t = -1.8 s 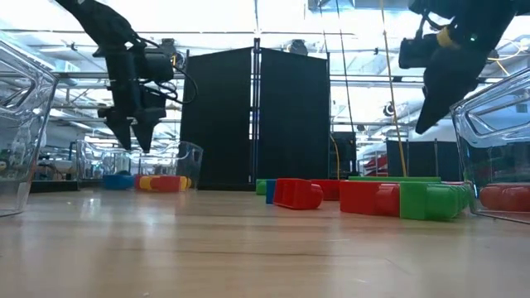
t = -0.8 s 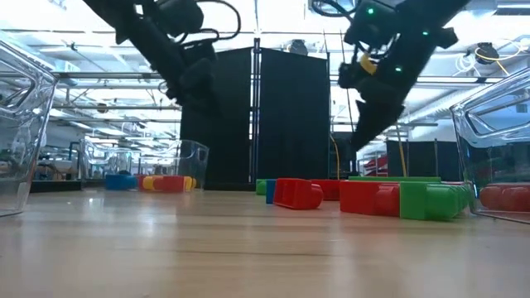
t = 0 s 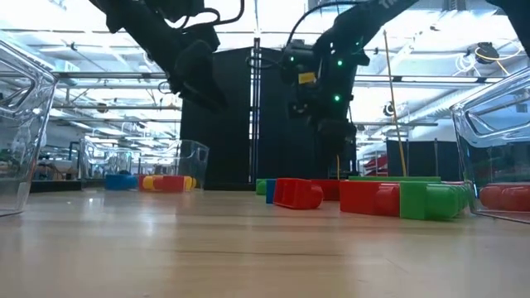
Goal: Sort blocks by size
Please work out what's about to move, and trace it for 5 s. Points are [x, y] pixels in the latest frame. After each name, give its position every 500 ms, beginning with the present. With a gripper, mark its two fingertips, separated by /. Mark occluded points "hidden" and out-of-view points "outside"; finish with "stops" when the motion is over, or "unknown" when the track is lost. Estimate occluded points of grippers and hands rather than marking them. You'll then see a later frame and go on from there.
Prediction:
long blue block: hidden hidden hidden hidden hidden hidden hidden hidden [345, 89] [344, 83] [342, 79]
robot's left gripper: [216, 111]/[224, 105] [209, 113]/[217, 112] [209, 113]/[218, 111] [213, 109]/[222, 107] [213, 109]/[223, 107] [214, 108]/[223, 106] [215, 107]/[225, 104] [239, 95]/[244, 91] [283, 75]/[278, 97] [306, 47]/[301, 83] [307, 48]/[305, 72]
robot's right gripper: [320, 173]/[317, 168] [336, 181]/[333, 176] [338, 185]/[336, 182] [338, 182]/[338, 180] [339, 182]/[344, 181] [340, 189]/[343, 190] [338, 185]/[340, 185] [330, 122]/[329, 126] [348, 81]/[343, 94] [344, 70]/[337, 85] [341, 68]/[334, 83]

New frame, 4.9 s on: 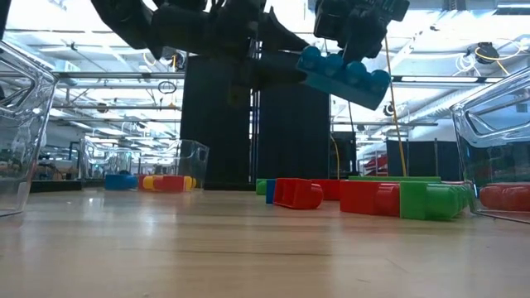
long blue block: [344, 78] [337, 82] [331, 86] [325, 90] [220, 67] [115, 44] hidden hidden hidden hidden hidden
robot's left gripper: [307, 46]/[304, 74] [308, 53]/[304, 75] [307, 68]/[301, 87] [294, 81]/[292, 91] [227, 73]/[224, 71] [120, 52]/[116, 38] outside outside outside outside outside
robot's right gripper: [342, 69]/[335, 84] [343, 73]/[335, 88] [335, 81]/[327, 95] [318, 77]/[311, 95] [305, 57]/[309, 66] [304, 87]/[308, 94] [311, 125]/[316, 131] [311, 114]/[314, 123] [311, 106]/[313, 116] [311, 106]/[313, 116] [300, 94]/[303, 105]

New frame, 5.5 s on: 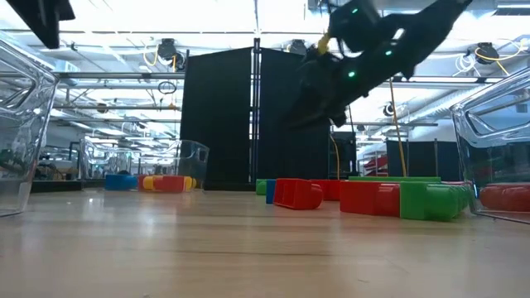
long light green block: [395, 188] [395, 188] [406, 188] [422, 189] [426, 189] [426, 189] [426, 189] [426, 189] [431, 190] [451, 193] [447, 191]
dark blue block: [285, 192] [285, 192] [285, 192] [285, 192] [285, 192] hidden hidden hidden [303, 191] stops
red block: [331, 190] [331, 190] [342, 191] [357, 192] stops
robot's left gripper: [53, 48]/[36, 27] [103, 54]/[100, 46] [111, 91]/[110, 88] [144, 75]/[146, 70] [146, 73]/[148, 67] [148, 71]/[151, 65] [155, 79]/[160, 79] [159, 90]/[165, 92] [160, 90]/[167, 91] stops
robot's right gripper: [279, 123]/[286, 128] [277, 159]/[283, 156] [314, 185]/[312, 183] [314, 188]/[309, 182] [298, 184]/[294, 181] [297, 185]/[294, 181] [298, 204]/[295, 201] [315, 185]/[309, 179] [389, 175]/[374, 168] [415, 204]/[400, 197] [409, 203]/[403, 200]

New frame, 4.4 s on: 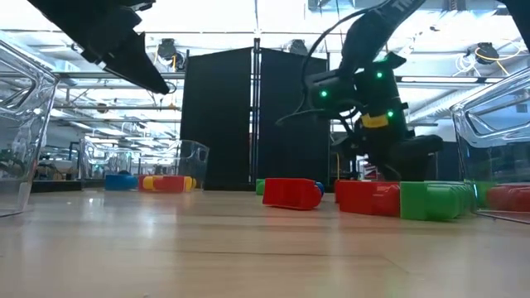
long light green block: [451, 193] [451, 193] [432, 185] [436, 193] [437, 194] [437, 194] [419, 179] [374, 143] [349, 110] [340, 90] [336, 89]
robot's left gripper: [160, 90]/[166, 91] [161, 87]/[168, 88] [161, 87]/[168, 88] [161, 89]/[167, 89] [161, 88]/[168, 89] [162, 87]/[168, 88] [162, 87]/[169, 87] [186, 84]/[196, 85] [245, 69]/[248, 83] [278, 54]/[276, 67] [288, 43]/[280, 57]
robot's right gripper: [415, 203]/[400, 196] [410, 203]/[402, 199] [372, 157]/[368, 156] [389, 134]/[388, 133] [419, 181]/[418, 178] [416, 190]/[416, 188] [414, 202]/[413, 200] [363, 157]/[362, 159] [326, 103]/[320, 115] [321, 72]/[309, 90] [315, 85]/[304, 103]

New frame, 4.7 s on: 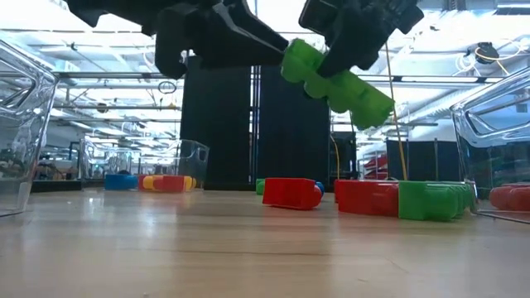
long light green block: [337, 84] [335, 93] [320, 80] [314, 73] [309, 73] [273, 53] [217, 20] hidden hidden hidden hidden
robot's left gripper: [286, 43]/[280, 55] [288, 45]/[278, 62] [288, 49]/[273, 72] [291, 35]/[281, 50] [290, 38]/[282, 49] [266, 33]/[264, 38] outside outside outside outside outside
robot's right gripper: [318, 77]/[307, 94] [317, 82]/[304, 102] [301, 67]/[288, 87] [293, 59]/[281, 78] [291, 55]/[278, 77] [319, 79]/[311, 92] [369, 133]/[361, 136] [389, 152]/[380, 153] [398, 154]/[388, 155] [391, 152]/[381, 154] [395, 171]/[386, 170]

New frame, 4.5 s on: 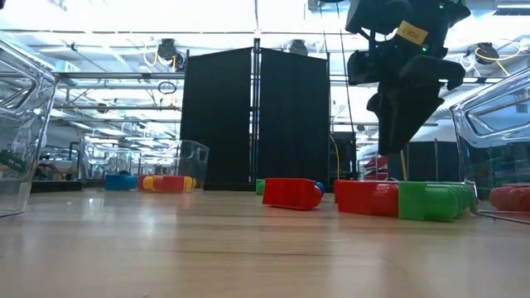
long green block: [440, 198] [439, 198] [439, 198] [438, 198] [410, 197] [382, 195] [349, 175] [312, 121] [293, 87] [290, 80] [291, 78]
red block: [357, 192] [356, 192] [356, 192] [355, 192] [346, 191] [336, 191] [330, 190] stops
robot's left gripper: outside outside outside outside [10, 43]/outside [10, 46]/outside [111, 28]/outside [164, 16]/[136, 22] [229, 20]/[211, 43] [259, 37]/[242, 70] [264, 37]/[247, 71]
robot's right gripper: [391, 152]/[381, 154] [395, 171]/[386, 170] [394, 191]/[387, 187] [401, 192]/[391, 188] [378, 190]/[375, 193] [365, 199]/[364, 202] [325, 168]/[325, 171] [283, 91]/[281, 100] [267, 53]/[263, 64] stops

